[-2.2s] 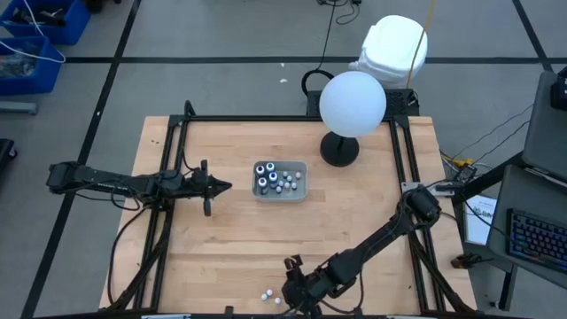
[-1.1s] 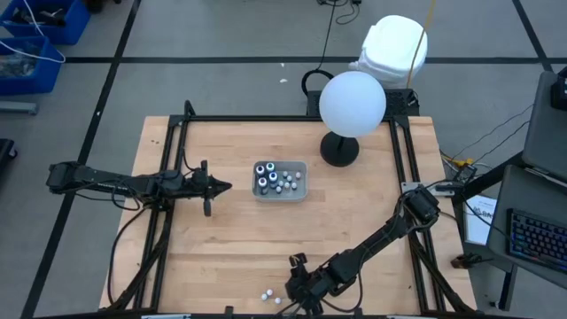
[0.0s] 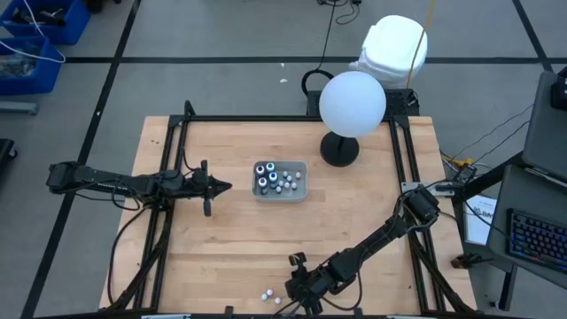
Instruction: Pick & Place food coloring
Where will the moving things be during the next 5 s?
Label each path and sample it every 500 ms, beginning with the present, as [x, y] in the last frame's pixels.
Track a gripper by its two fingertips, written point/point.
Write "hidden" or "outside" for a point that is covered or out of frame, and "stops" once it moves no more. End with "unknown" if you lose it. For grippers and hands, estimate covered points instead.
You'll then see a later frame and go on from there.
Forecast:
small white-capped food coloring bottle: hidden hidden [285, 260] [297, 239] [310, 213] [314, 202] [311, 195] [304, 176] [299, 164] [288, 170] hidden
robot's left gripper: [233, 185]/[233, 186] [233, 185]/[233, 186] [233, 185]/[233, 186] [232, 186]/[233, 186] [233, 185]/[233, 186] [232, 178]/[232, 179] [231, 174]/[231, 175] stops
robot's right gripper: [290, 291]/[289, 286] [284, 289]/[283, 285] [278, 274]/[277, 271] [295, 241]/[294, 237] [310, 210]/[310, 207] [311, 203]/[311, 200] [310, 201]/[310, 198] [301, 177]/[302, 174] [297, 163]/[298, 159] [285, 168]/[286, 165] [285, 172]/[286, 169]

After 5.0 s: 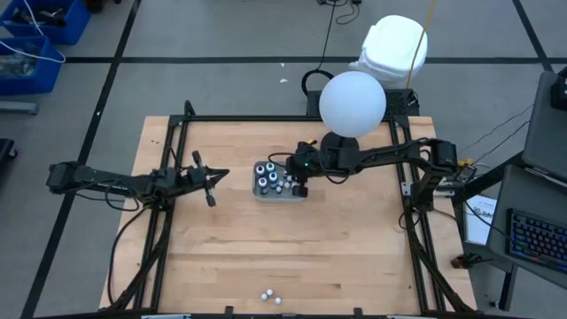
robot's right gripper: [285, 172]/[286, 169] [292, 173]/[293, 170] [293, 170]/[294, 168] [291, 171]/[292, 168] [292, 171]/[293, 168] [293, 170]/[294, 167] [293, 171]/[294, 166] [291, 165]/[293, 160] [309, 174]/[309, 172] [336, 179]/[336, 179] [349, 181]/[349, 181]

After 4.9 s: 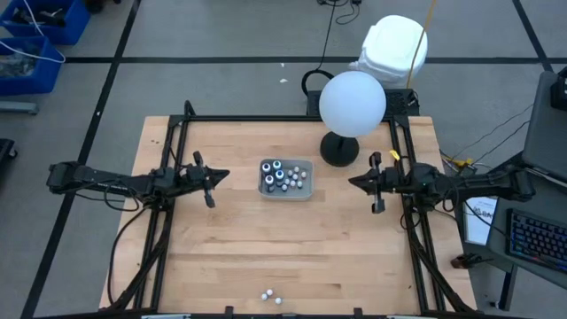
robot's left gripper: [230, 171]/[230, 172] [230, 171]/[230, 172] [233, 180]/[233, 181] [249, 220]/[249, 220] [268, 260]/[268, 260] [286, 290]/[286, 291] [285, 296]/[284, 300] [288, 292]/[282, 307] [286, 295]/[280, 309] stops

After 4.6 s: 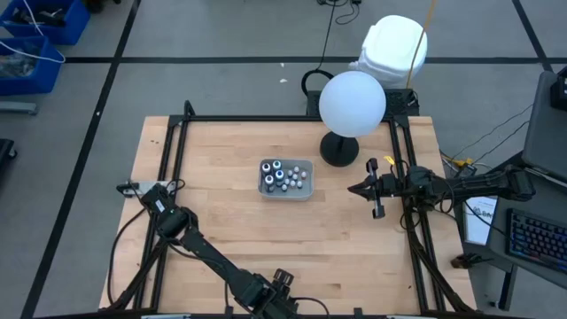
robot's left gripper: [285, 298]/[278, 311] [281, 296]/[275, 310] [281, 295]/[275, 309] [283, 293]/[277, 307] [280, 298]/[275, 308] [279, 300]/[277, 304] [281, 298]/[279, 302] [285, 271]/[284, 276] [277, 242]/[276, 247] [257, 214]/[257, 218] [265, 199]/[264, 204]

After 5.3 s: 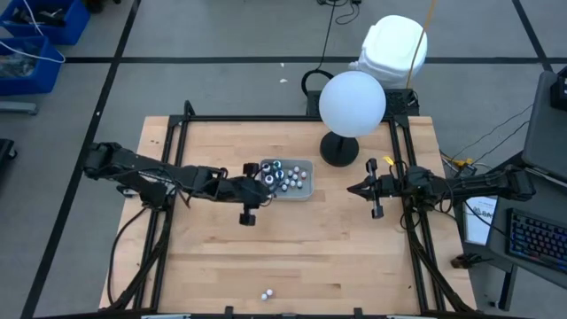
small white-capped food coloring bottle: hidden [272, 189] hidden hidden hidden hidden hidden hidden hidden [301, 170] [301, 170]
robot's left gripper: [270, 193]/[270, 197] [272, 185]/[273, 190] [286, 166]/[287, 170] [301, 166]/[302, 170] [300, 162]/[300, 166] [300, 165]/[300, 169] [300, 164]/[300, 168] [299, 166]/[299, 170] [300, 163]/[300, 172] [282, 162]/[281, 169] [237, 174]/[237, 174]

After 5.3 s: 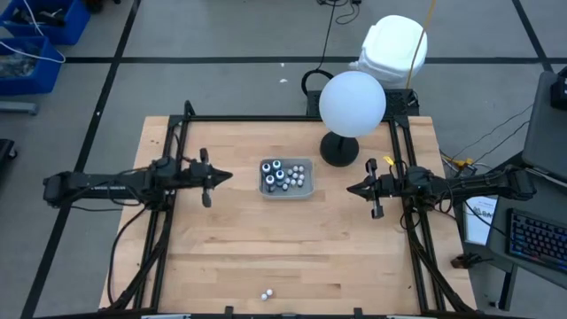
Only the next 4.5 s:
robot's right gripper: [347, 189]/[347, 189] [346, 180]/[346, 180] [344, 181]/[344, 181] [332, 199]/[332, 199] [290, 244]/[290, 244] [262, 284]/[262, 284] [268, 297]/[264, 285] stops

